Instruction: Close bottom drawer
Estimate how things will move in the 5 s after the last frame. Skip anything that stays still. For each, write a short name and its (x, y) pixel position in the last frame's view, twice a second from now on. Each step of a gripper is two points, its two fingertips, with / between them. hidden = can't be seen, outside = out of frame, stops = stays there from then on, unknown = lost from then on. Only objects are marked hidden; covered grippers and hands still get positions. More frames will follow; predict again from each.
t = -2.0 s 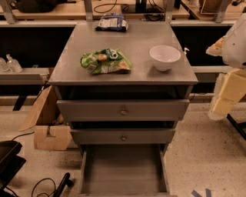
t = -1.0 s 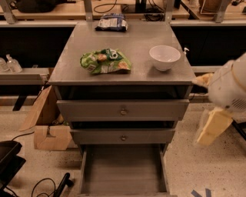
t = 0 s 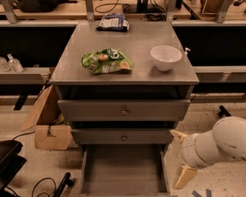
robot gripper: (171, 132)/(176, 187) (172, 128)/(176, 183) (166, 133)/(167, 187) (156, 148)/(158, 194) (150, 160)/(153, 195) (150, 174)/(153, 195) outside outside outside outside outside

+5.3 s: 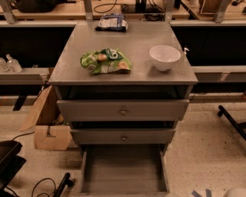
gray bottom drawer: (124, 171) (124, 170) (123, 168) (123, 167) (123, 165) (123, 162) (123, 160) (123, 158) (123, 157) (123, 156) (123, 155)
robot gripper: outside outside outside (134, 193)/(134, 195) (134, 190)/(134, 193) (133, 183)/(133, 185) (132, 180)/(132, 183) (131, 175)/(131, 178) (131, 171)/(131, 174) (130, 168)/(130, 170) (130, 165)/(130, 167)

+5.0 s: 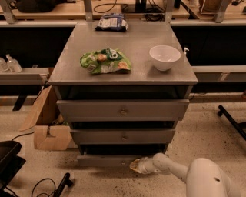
robot gripper: (130, 165)/(130, 167) (129, 164)/(129, 166) (130, 162)/(130, 164) (130, 162)/(130, 164) (130, 162)/(128, 166) (131, 158)/(129, 175) (131, 158)/(129, 178) (130, 160)/(128, 175) (129, 169)/(128, 171) (135, 160)/(135, 163) (143, 150)/(143, 153)

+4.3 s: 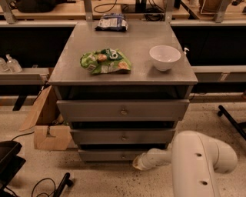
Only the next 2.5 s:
robot gripper: (133, 164)/(133, 166) (141, 153)/(141, 156) (144, 151)/(144, 154) (152, 155)/(152, 158) (173, 166)/(172, 169) (187, 173)/(186, 177)

